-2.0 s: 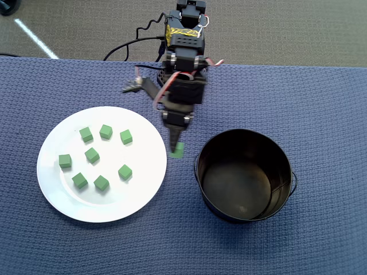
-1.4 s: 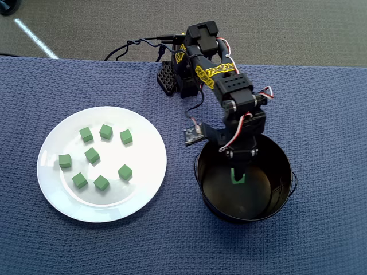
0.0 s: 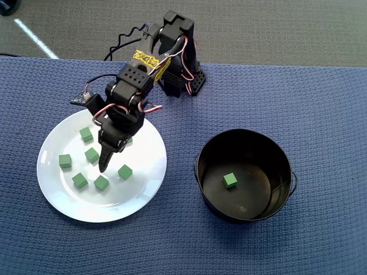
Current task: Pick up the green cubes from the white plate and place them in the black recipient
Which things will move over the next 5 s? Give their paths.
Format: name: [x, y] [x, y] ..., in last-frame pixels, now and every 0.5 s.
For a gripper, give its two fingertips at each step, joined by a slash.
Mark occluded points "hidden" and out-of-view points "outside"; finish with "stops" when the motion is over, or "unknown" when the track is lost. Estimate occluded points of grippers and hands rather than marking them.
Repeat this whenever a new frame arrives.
green cube: [125, 172] [125, 172] [125, 172] [126, 172] [126, 172] [123, 167] [158, 165] [220, 166] [223, 185] [224, 192] [224, 192]
gripper: [119, 154]/[107, 168] [122, 154]/[109, 166] [124, 162]/[112, 173] [130, 167]/[121, 177] [128, 168]/[124, 172] [126, 167]/[125, 169] [155, 143]/[154, 144] [220, 161]/[220, 162] [240, 175]/[241, 183] [214, 164]/[209, 179] [136, 150]/[124, 159]

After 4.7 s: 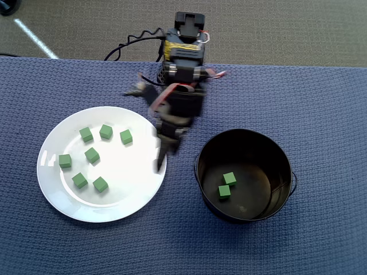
green cube: [100, 184] [100, 184] [100, 184] [101, 185] [101, 185] [103, 183] [109, 173] [147, 155] [200, 166] [240, 190] [247, 197]
gripper: [172, 158]/[162, 170] [123, 149]/[112, 156] [105, 160]/[93, 168] [106, 171]/[94, 180] [109, 179]/[99, 186] [109, 179]/[103, 184] [109, 178]/[107, 180] [142, 150]/[140, 151] [217, 168]/[216, 170] [243, 178]/[243, 186] [205, 171]/[201, 179]

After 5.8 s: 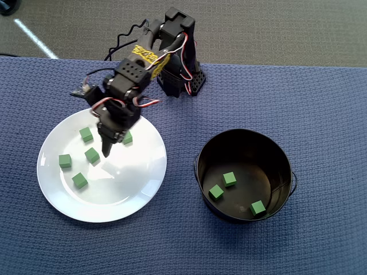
green cube: [92, 155] [92, 155] [92, 155] [100, 155] [141, 152] [181, 150] [210, 165] [237, 184] [248, 192] stops
gripper: [118, 144]/[111, 152] [101, 140]/[91, 145] [92, 149]/[82, 153] [96, 153]/[92, 156] [92, 144]/[90, 145] [167, 145]/[166, 146] [235, 166]/[235, 168] [244, 167]/[247, 178] [177, 148]/[174, 156] [143, 145]/[145, 156] [138, 139]/[142, 150]

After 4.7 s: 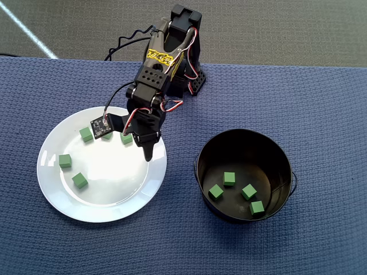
green cube: [126, 137] [126, 137] [126, 137] [126, 137] [126, 137] [125, 134] [135, 135] [158, 139] [214, 158] [240, 175] [237, 181]
gripper: [141, 144]/[145, 155] [136, 131]/[142, 143] [130, 123]/[138, 139] [121, 129]/[128, 143] [120, 131]/[125, 144] [120, 131]/[121, 135] [121, 133]/[122, 135] [153, 135]/[153, 137] [218, 162]/[219, 163] [239, 173]/[247, 184] [203, 170]/[215, 191]

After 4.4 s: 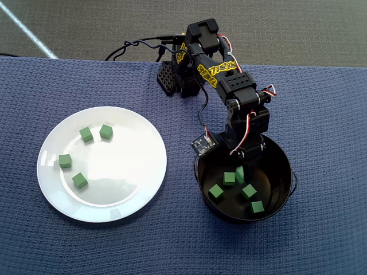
green cube: [241, 174] [238, 180] [234, 185] [231, 191] stops
green cube: [106, 132] [106, 132] [106, 132] [106, 132] [106, 132] [106, 132] [106, 132] [106, 133] [105, 134] [114, 138] [147, 151]
gripper: [239, 172]/[241, 175] [221, 172]/[236, 191] [138, 153]/[140, 177] [124, 136]/[128, 159] [123, 123]/[123, 143] [115, 127]/[110, 144] [109, 126]/[103, 143] [105, 129]/[102, 136] [104, 132]/[103, 133] [105, 137]/[105, 139] [159, 144]/[159, 146]

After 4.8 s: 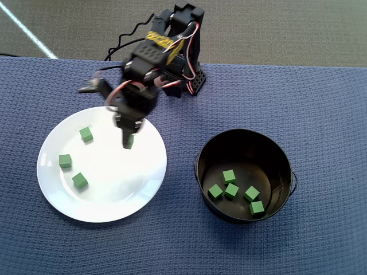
green cube: [128, 141] [176, 166] [223, 190] [241, 208] [240, 213] stops
green cube: [86, 135] [86, 135] [86, 135] [86, 135] [86, 135] [86, 135] [86, 135] [86, 135] [86, 135] [86, 134] [95, 132]
gripper: [129, 141]/[128, 142] [210, 158]/[210, 159] [237, 173]/[240, 177] [204, 161]/[207, 182] [87, 130]/[56, 140] [76, 125]/[46, 130] [87, 130]/[64, 136] [103, 130]/[84, 138] [95, 130]/[79, 136] [94, 131]/[87, 134] [90, 130]/[88, 130]

